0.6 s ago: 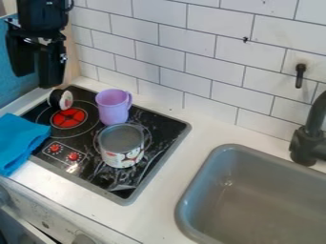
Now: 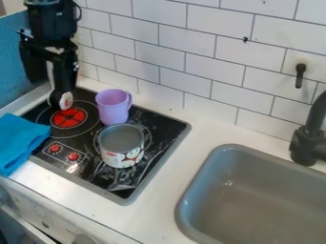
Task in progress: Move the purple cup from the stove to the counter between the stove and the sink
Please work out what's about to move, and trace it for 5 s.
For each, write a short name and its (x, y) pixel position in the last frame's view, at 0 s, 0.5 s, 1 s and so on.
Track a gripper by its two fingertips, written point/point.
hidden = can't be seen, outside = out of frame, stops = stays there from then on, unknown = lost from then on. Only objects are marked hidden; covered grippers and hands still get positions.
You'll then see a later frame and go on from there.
purple cup: (114, 107) (114, 107) (114, 107) (114, 107) (114, 107) (113, 108) (111, 103) (126, 106) (155, 116) (185, 127) (192, 135)
black robot gripper: (38, 80)/(63, 92) (59, 85)/(84, 95) (80, 89)/(106, 98) (84, 96)/(110, 106) (88, 100)/(114, 109) (95, 103)/(112, 109) (95, 99)/(102, 101) (110, 100)/(117, 103) (138, 111)/(146, 113) (167, 121)/(175, 124) (174, 129)/(182, 133)

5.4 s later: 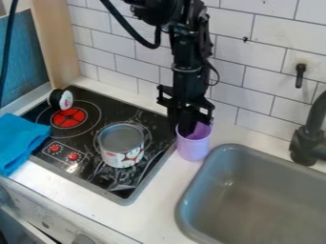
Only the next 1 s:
black robot gripper: (176, 133)/(184, 137) (159, 124)/(184, 134) (125, 97)/(154, 110)

